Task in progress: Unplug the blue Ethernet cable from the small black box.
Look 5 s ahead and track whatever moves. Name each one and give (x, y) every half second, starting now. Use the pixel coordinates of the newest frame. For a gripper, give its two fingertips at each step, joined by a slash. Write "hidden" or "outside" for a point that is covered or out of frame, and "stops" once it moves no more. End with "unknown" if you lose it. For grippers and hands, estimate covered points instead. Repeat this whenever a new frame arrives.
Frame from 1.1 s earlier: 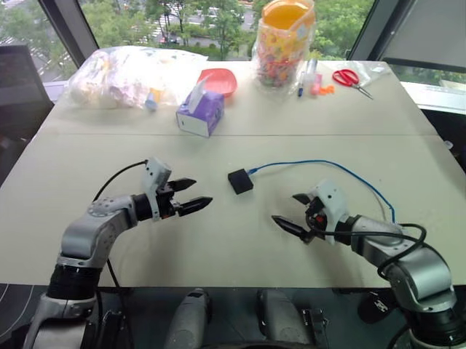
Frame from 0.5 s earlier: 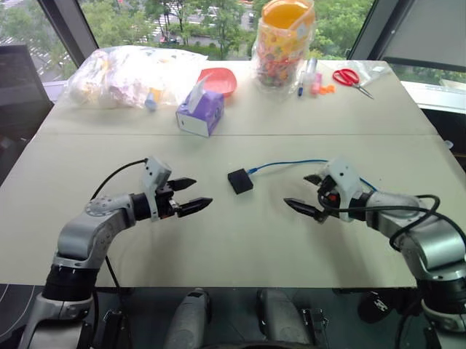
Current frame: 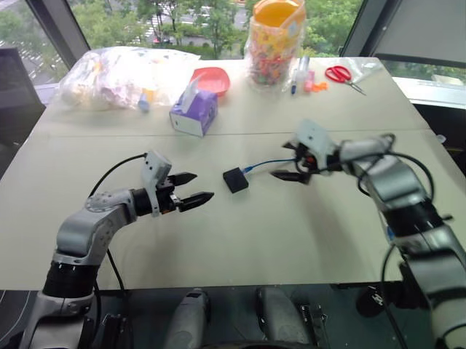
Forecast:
small black box: (235, 180) (234, 180) (224, 182) (238, 173) (229, 160) (224, 166) (221, 170) (221, 172) (221, 176) (221, 180) (219, 185)
blue Ethernet cable: (330, 162) (328, 163) (317, 162) (335, 167) (328, 166) (325, 167) (323, 170) (323, 176) (324, 177) (326, 179) (329, 178)
left gripper: (197, 175)/(215, 193) (190, 172)/(210, 190) (189, 171)/(210, 188) (194, 159)/(214, 175) (214, 154)/(228, 168) (226, 161)/(229, 170) (222, 166)/(226, 174) (221, 168)/(223, 176) (220, 172)/(222, 181) (220, 176)/(222, 185) (219, 181)/(220, 190)
right gripper: (282, 146)/(269, 173) (254, 151)/(250, 174) (234, 165)/(232, 179) (247, 167)/(247, 169) (244, 148)/(244, 155) (239, 151)/(239, 164) (238, 150)/(235, 186) (238, 161)/(232, 190) (238, 166)/(233, 188) (239, 172)/(234, 185) (241, 176)/(238, 183)

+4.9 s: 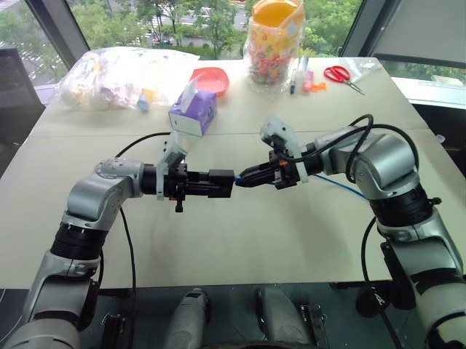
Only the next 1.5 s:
blue Ethernet cable: (327, 180) (336, 174) (345, 168) (348, 167)
left gripper: (220, 180)/(221, 189) (213, 185)/(213, 195) (221, 172)/(224, 180) (223, 172)/(227, 180)
right gripper: (239, 176)/(235, 183) (252, 177)/(250, 184) (265, 167)/(264, 172) (293, 161)/(273, 181)

